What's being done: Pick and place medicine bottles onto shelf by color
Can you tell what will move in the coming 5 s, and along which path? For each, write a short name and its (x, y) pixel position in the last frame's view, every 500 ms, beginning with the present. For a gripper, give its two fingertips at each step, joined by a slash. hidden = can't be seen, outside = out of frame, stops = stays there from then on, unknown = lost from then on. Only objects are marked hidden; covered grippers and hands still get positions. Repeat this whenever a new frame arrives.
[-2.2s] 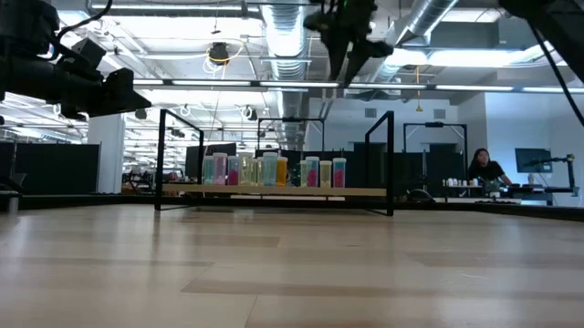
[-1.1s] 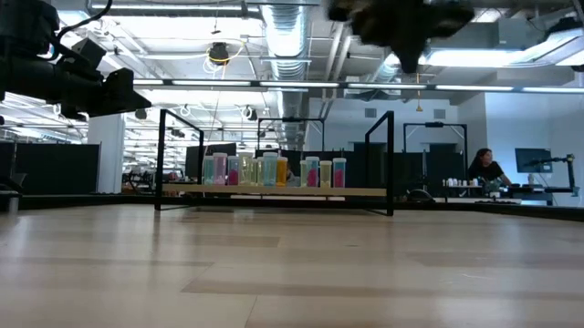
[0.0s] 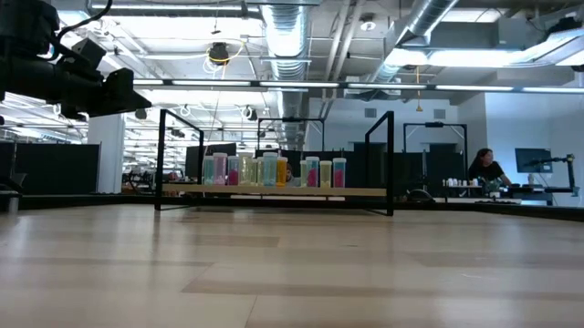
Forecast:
translucent pink medicine bottle: hidden hidden hidden hidden hidden hidden (533, 155) (461, 156) (363, 159) (347, 161) (331, 162)
robot's right gripper: outside outside outside outside outside outside outside (432, 142)/(456, 146) (341, 148)/(360, 151) (316, 153)/(332, 156) (323, 153)/(337, 155)

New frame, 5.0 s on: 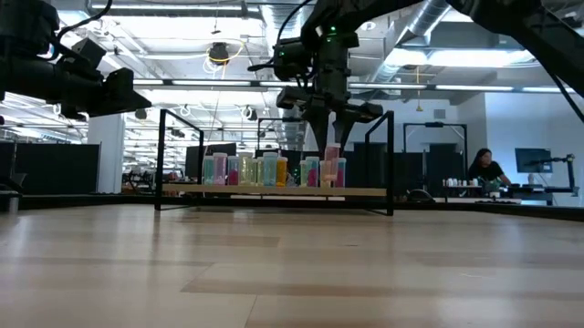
robot's right gripper: (323, 153)/(337, 155) (329, 156)/(339, 158) (331, 159)/(340, 160) (331, 164)/(341, 165) (323, 164)/(334, 166) (321, 157)/(340, 160) (316, 86)/(335, 97) (355, 39)/(372, 57) (407, 37)/(415, 64) (460, 32)/(452, 66) (467, 51)/(456, 86)

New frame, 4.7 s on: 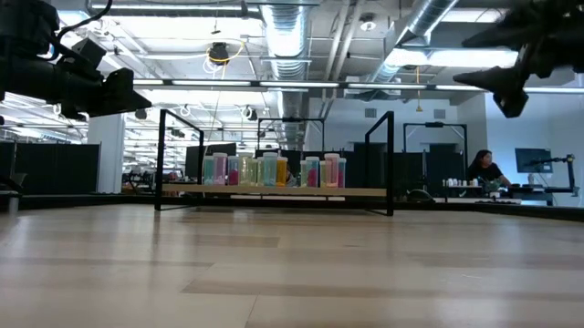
robot's right gripper: (463, 43)/(454, 77) (465, 65)/(456, 99) (461, 78)/(453, 112) stops

